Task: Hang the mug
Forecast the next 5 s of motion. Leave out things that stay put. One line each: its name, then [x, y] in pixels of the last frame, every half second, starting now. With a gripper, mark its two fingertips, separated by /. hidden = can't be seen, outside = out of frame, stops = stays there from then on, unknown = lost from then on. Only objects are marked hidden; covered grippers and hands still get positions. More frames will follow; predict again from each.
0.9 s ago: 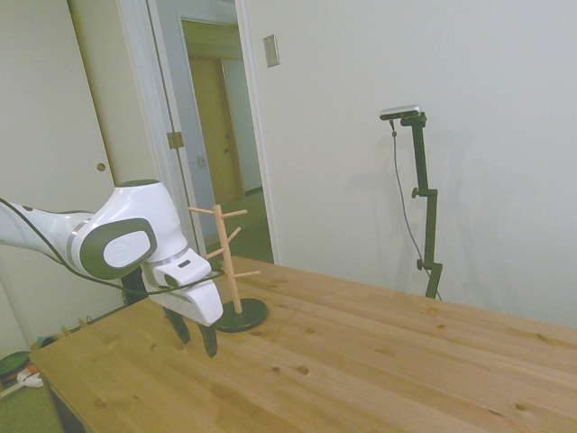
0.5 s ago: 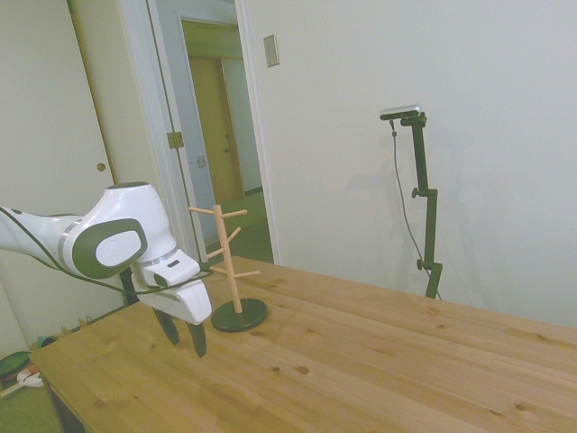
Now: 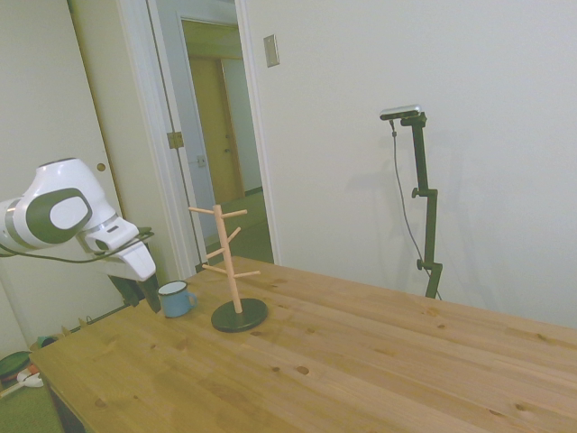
gripper: [158, 307]/[138, 301] [172, 285]/[155, 281] [165, 281]/[150, 277] [167, 286]/[152, 283] [171, 287]/[156, 285] [171, 289]/[157, 287] [174, 291]/[160, 289] [172, 292]/[163, 291] [170, 294]/[166, 293] [169, 295]/[169, 295] [164, 288]/[164, 288]

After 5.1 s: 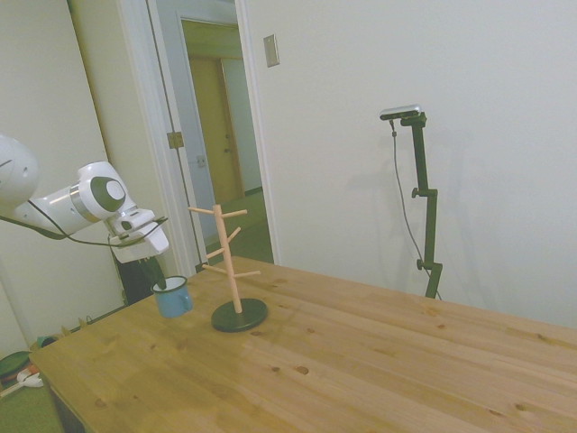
blue mug: [173, 297] [170, 273] [182, 264] [187, 256] [190, 254] [194, 253] [198, 253] [202, 250] [211, 275] [218, 276] [224, 277]
gripper: [163, 285]/[163, 285] [159, 262]/[159, 262] [170, 252]/[169, 252] [173, 245]/[173, 245] [178, 242]/[178, 242] [182, 243]/[182, 243] [185, 241]/[185, 241] [189, 239]/[189, 239] [189, 237]/[186, 238] [191, 236]/[180, 239] [176, 252]/[156, 253]

